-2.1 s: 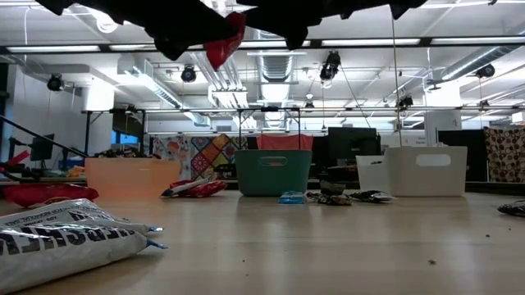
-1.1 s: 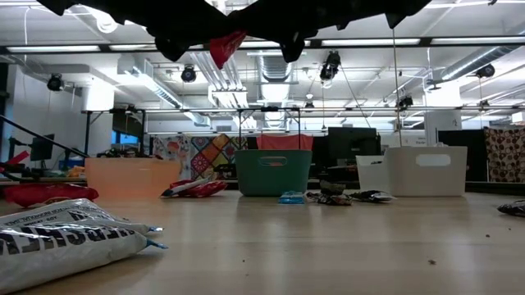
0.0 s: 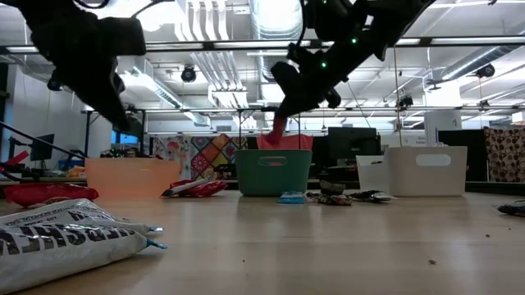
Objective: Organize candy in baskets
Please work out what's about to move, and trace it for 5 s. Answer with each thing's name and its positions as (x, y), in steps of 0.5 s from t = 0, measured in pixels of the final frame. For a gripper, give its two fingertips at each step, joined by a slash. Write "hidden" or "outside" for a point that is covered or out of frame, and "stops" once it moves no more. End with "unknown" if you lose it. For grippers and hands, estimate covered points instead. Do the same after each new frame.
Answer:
brown candy bar: (371, 197) (371, 197) (371, 197) (371, 197) (371, 197) (371, 197) (371, 197) (370, 197) (366, 181) (330, 126) (291, 70)
robot's left gripper: (126, 129)/(124, 125) (94, 154)/(88, 150) (85, 162)/(79, 159) (71, 164)/(58, 162) (46, 165)/(26, 164) (75, 159)/(59, 158) (106, 148)/(91, 145) (127, 138)/(115, 135) (184, 87)/(170, 77) (217, 59)/(209, 50) (244, 47)/(235, 38)
robot's right gripper: (280, 114)/(281, 115) (284, 119)/(285, 119) (281, 119)/(288, 120) (280, 116)/(289, 117) (289, 107)/(296, 115) (347, 137)/(357, 143) (371, 172)/(382, 174) (374, 203)/(381, 201) (377, 192)/(378, 192) (348, 125)/(349, 126) (286, 49)/(286, 51)

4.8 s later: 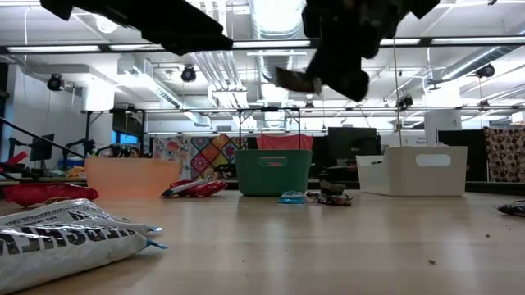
brown candy bar: (298, 81) (280, 52) (280, 52) (254, 77) (184, 113) (152, 140) (140, 153) hidden hidden hidden hidden
robot's left gripper: (230, 44)/(222, 33) (263, 47)/(260, 38) (268, 37)/(267, 36) (254, 57)/(254, 57) (175, 100)/(175, 100) (147, 133)/(147, 133) (141, 153)/(141, 154) (141, 148)/(143, 151) (189, 109)/(192, 107) (210, 60)/(210, 55) (211, 60)/(210, 55)
robot's right gripper: (303, 80)/(303, 82) (289, 51)/(289, 53) (289, 51)/(289, 53) (290, 41)/(289, 62) (296, 44)/(295, 67) (295, 47)/(295, 69) (299, 53)/(300, 75) (319, 75)/(323, 95) (398, 111)/(399, 125) outside/(502, 130) outside

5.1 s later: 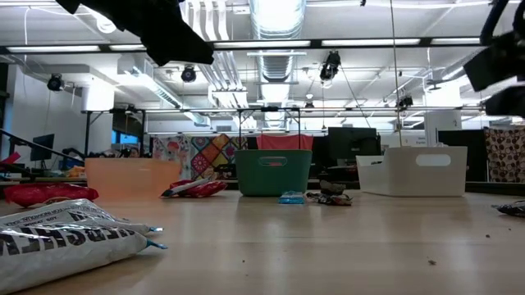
brown and silver candy bar: hidden hidden (523, 190) (453, 115) (377, 77) (326, 81) (319, 81) (317, 84) (278, 98) (217, 120) (156, 142)
robot's left gripper: (211, 60)/(211, 55) (216, 65)/(216, 60) (227, 68)/(227, 64) (233, 35)/(229, 27) (259, 45)/(256, 37) (282, 54)/(276, 44) (305, 69)/(302, 61) (304, 65)/(304, 65) (262, 94)/(262, 94) (172, 104)/(172, 104) (147, 137)/(147, 137)
robot's right gripper: outside outside outside (487, 123)/(483, 127) (349, 67)/(346, 74) (317, 88)/(316, 94) (315, 85)/(313, 91) (314, 85)/(312, 92) (308, 87)/(307, 95) stops

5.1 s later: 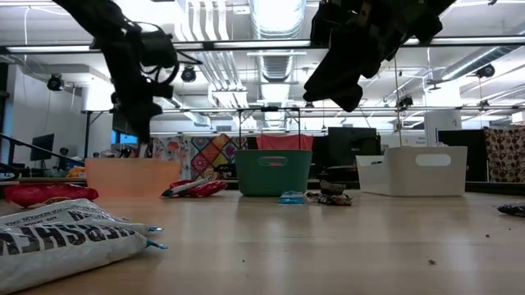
red candy packet: (51, 194) (51, 194) (51, 194) (51, 194) (51, 194) (51, 194) (51, 194) (51, 194) (70, 183) (143, 135) (241, 87)
robot's left gripper: (145, 142)/(145, 142) (147, 155)/(147, 155) (146, 154)/(148, 156) (160, 130)/(162, 129) (151, 99)/(148, 94) (86, 121)/(79, 117) (69, 164)/(54, 168) (59, 194)/(42, 205) (56, 197)/(52, 200) (145, 142)/(144, 143) (254, 79)/(255, 79)
robot's right gripper: (305, 89)/(305, 96) (305, 89)/(305, 96) (306, 89)/(306, 97) (319, 100)/(319, 108) (333, 99)/(333, 107) (333, 99)/(332, 107) (333, 99)/(332, 106) (333, 99)/(332, 107) (332, 99)/(332, 107) (333, 99)/(332, 106) (329, 95)/(329, 102)

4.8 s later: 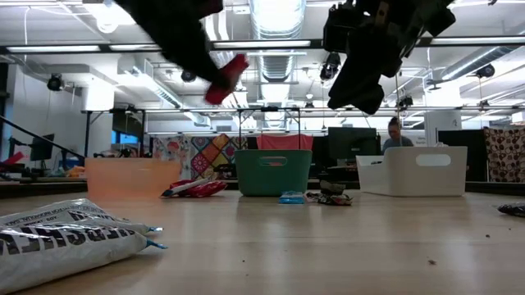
red candy packet: (226, 79) (263, 98) (263, 125) (275, 162) hidden hidden hidden hidden hidden hidden hidden
robot's left gripper: (228, 87)/(228, 87) (264, 103)/(265, 103) (263, 130)/(264, 130) (263, 129)/(266, 129) (250, 119)/(254, 118) (174, 114)/(175, 109) (103, 117)/(101, 112) (109, 116)/(104, 114) (121, 114)/(117, 114) (121, 99)/(118, 102) (159, 33)/(154, 29)
robot's right gripper: (330, 95)/(329, 103) (329, 95)/(329, 102) (329, 95)/(329, 102) (329, 95)/(329, 102) (329, 95)/(329, 102) (329, 95)/(329, 102) (328, 94)/(328, 102) (326, 115)/(329, 119) (332, 132)/(336, 134) (331, 151)/(340, 153) (331, 171)/(350, 169)

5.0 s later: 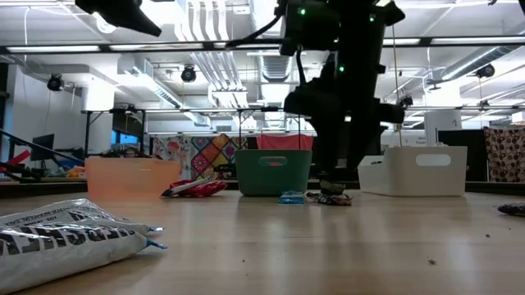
dark candy bar: (331, 189) (331, 190) (328, 187) (312, 158) (259, 101) (235, 68) (229, 58) (229, 57) (219, 87) (161, 118) (142, 139)
robot's left gripper: (159, 33)/(154, 29) (157, 41)/(153, 37) (161, 40)/(157, 35) (171, 40)/(165, 31) (193, 56)/(190, 46) (196, 73)/(190, 49) (226, 61)/(224, 35) (230, 52)/(230, 49) (215, 79)/(215, 79) (158, 115)/(159, 115) (140, 143)/(141, 143)
robot's right gripper: (331, 171)/(350, 169) (324, 191)/(344, 188) (329, 192)/(334, 192) (322, 160)/(324, 160) (260, 98)/(261, 99) (243, 70)/(244, 70) (241, 67)/(241, 67) (240, 69)/(242, 68) (253, 94)/(260, 94) (261, 107)/(268, 104) (263, 112)/(270, 111)

